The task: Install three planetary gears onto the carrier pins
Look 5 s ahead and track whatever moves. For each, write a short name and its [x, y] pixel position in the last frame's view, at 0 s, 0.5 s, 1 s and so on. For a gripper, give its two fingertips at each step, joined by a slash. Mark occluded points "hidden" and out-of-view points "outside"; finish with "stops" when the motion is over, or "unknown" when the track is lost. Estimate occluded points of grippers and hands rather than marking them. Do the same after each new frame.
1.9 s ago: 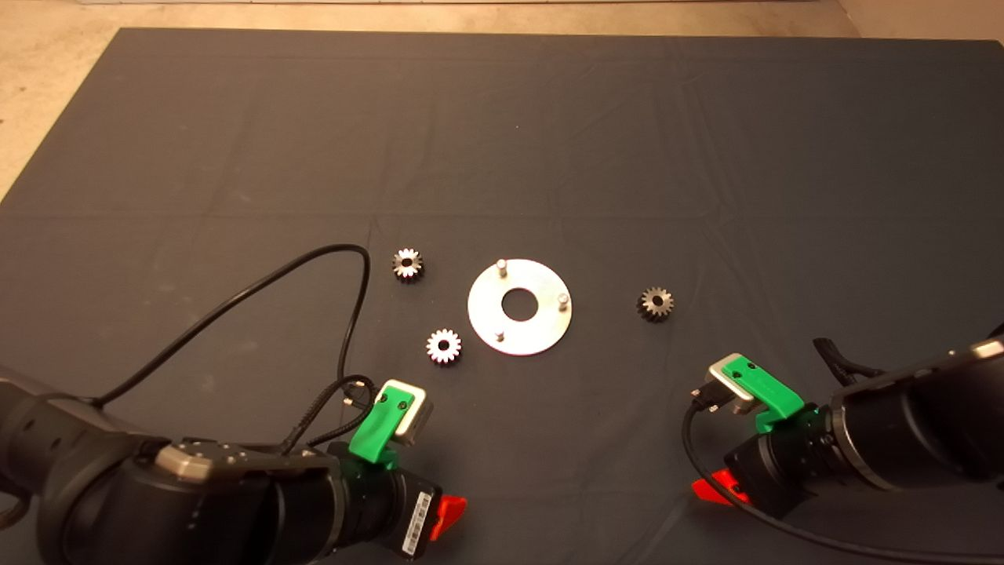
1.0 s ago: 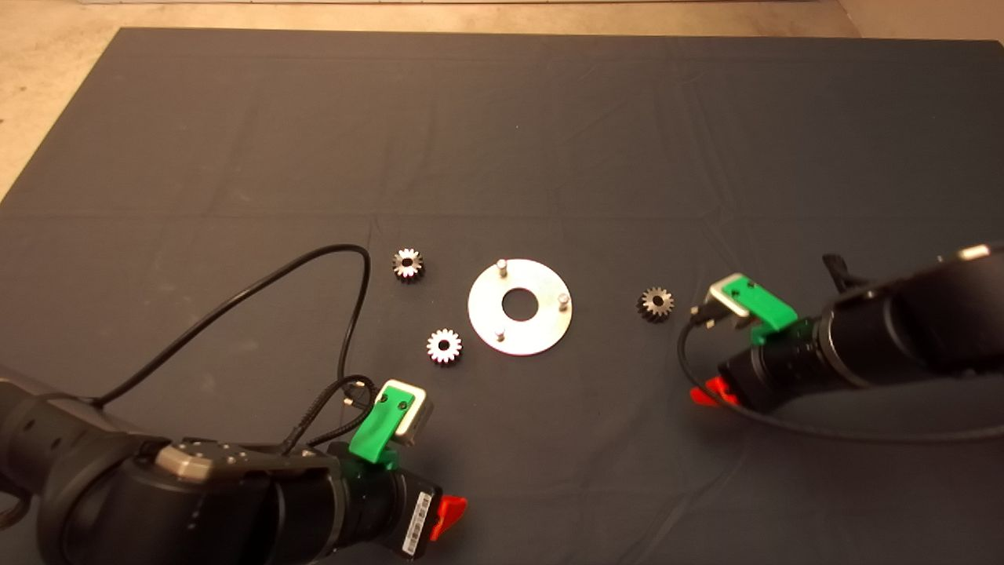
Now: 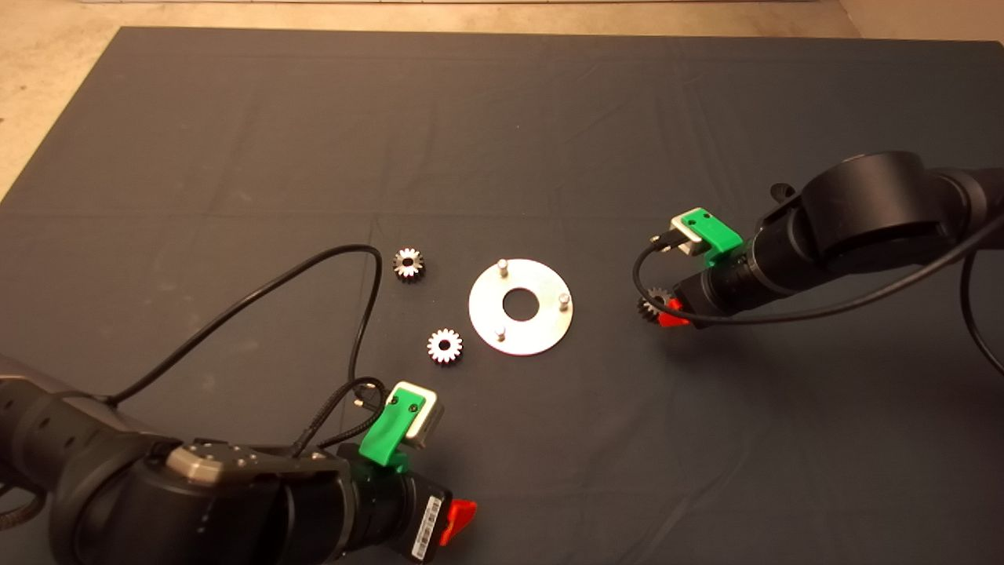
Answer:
robot's right gripper: [667, 321]/[716, 300] [651, 310]/[699, 290] [647, 308]/[695, 289] [649, 306]/[696, 289] [631, 315]/[677, 298] [625, 317]/[671, 300] [627, 316]/[673, 299] [632, 316]/[678, 299] [638, 315]/[684, 298] [643, 308]/[683, 295] [647, 309]/[679, 298]

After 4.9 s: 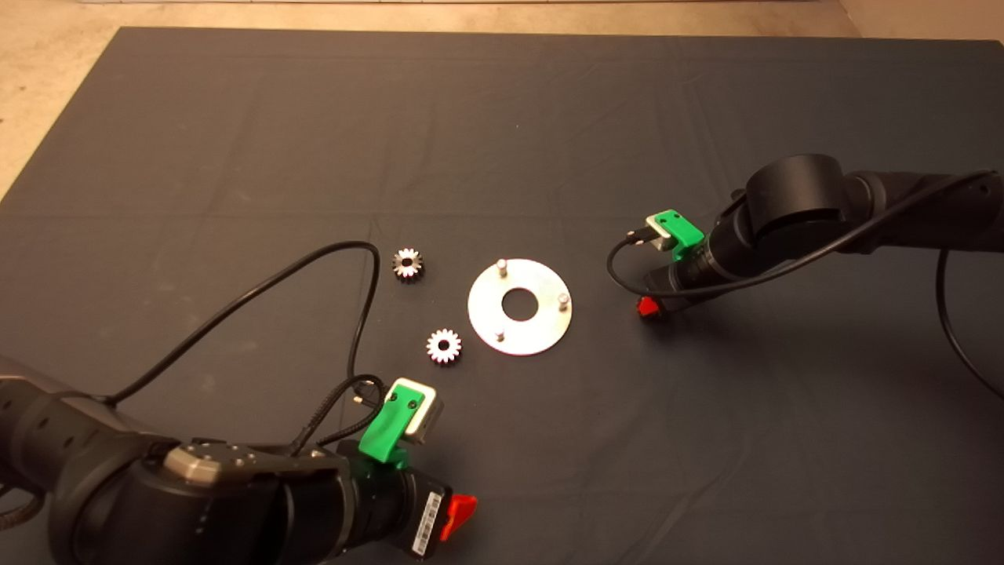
small metal gear: [656, 304] [656, 304] [656, 304] [655, 304] [655, 304] [654, 304] [643, 290] [611, 284] [581, 290] [571, 286] [562, 288]
robot's right gripper: [646, 310]/[681, 298] [648, 308]/[674, 299] [649, 308]/[673, 300] [650, 308]/[672, 301] [650, 308]/[671, 301] [651, 313]/[670, 306] [651, 285]/[670, 276] [606, 292]/[625, 279] [588, 288]/[607, 276] [566, 292]/[584, 281] [564, 290]/[583, 278]

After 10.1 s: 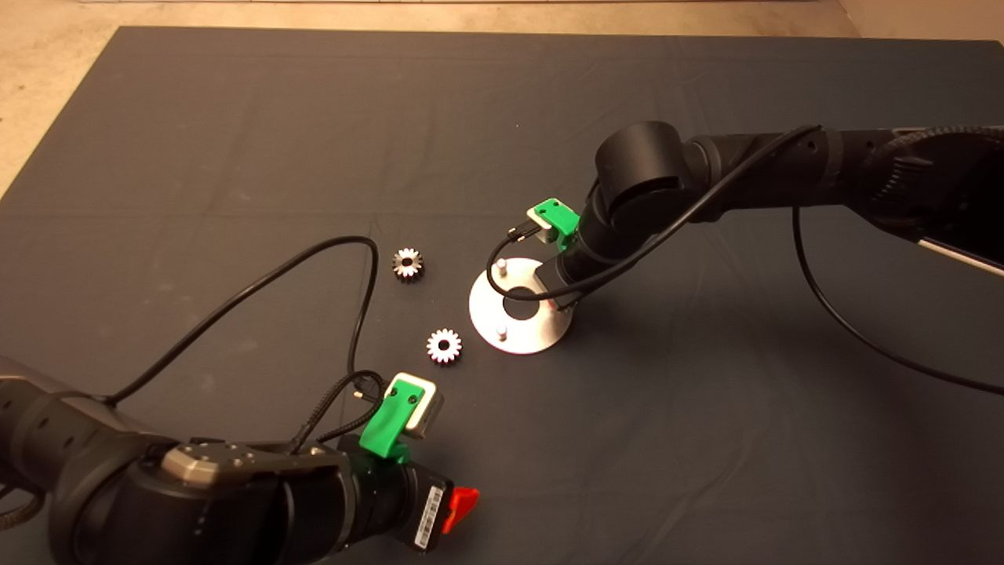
robot's left gripper: [406, 466]/[467, 492] [406, 466]/[467, 492] [406, 466]/[467, 492] [401, 463]/[462, 488] [383, 442]/[442, 469] [378, 415]/[436, 446] [385, 381]/[442, 410] [412, 359]/[465, 386] [429, 350]/[480, 379] [427, 346]/[476, 377] [418, 340]/[466, 372]
robot's right gripper: [555, 303]/[577, 291] [551, 305]/[577, 290] [546, 311]/[582, 291] [550, 307]/[589, 281] [707, 321]/[749, 290] [702, 390]/[743, 361] [697, 388]/[738, 358] [715, 383]/[757, 356] [754, 380]/[799, 358] [749, 380]/[793, 358] [743, 381]/[786, 358]

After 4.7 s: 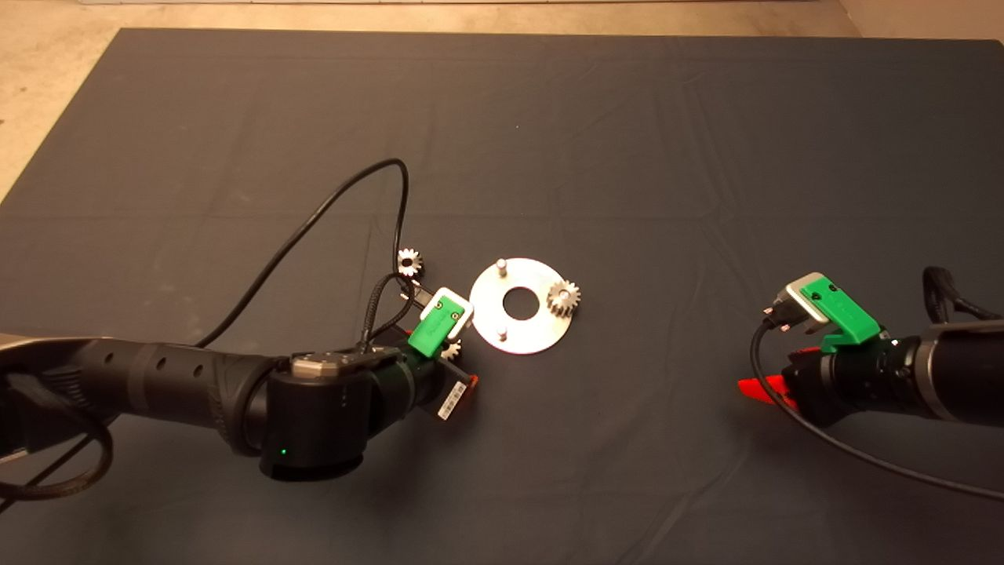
small metal gear: [444, 347] [444, 347] [444, 347] [444, 347] [444, 347] [444, 347] [444, 347] [446, 346] [448, 345] [460, 328] [489, 320]
robot's left gripper: [422, 344]/[470, 375] [414, 338]/[461, 370] [414, 337]/[454, 364] [416, 338]/[452, 362] [421, 340]/[450, 360] [424, 340]/[450, 358] [431, 339]/[454, 355] [433, 340]/[453, 353] [437, 341]/[454, 353] [448, 325]/[462, 335] [475, 313]/[489, 324]

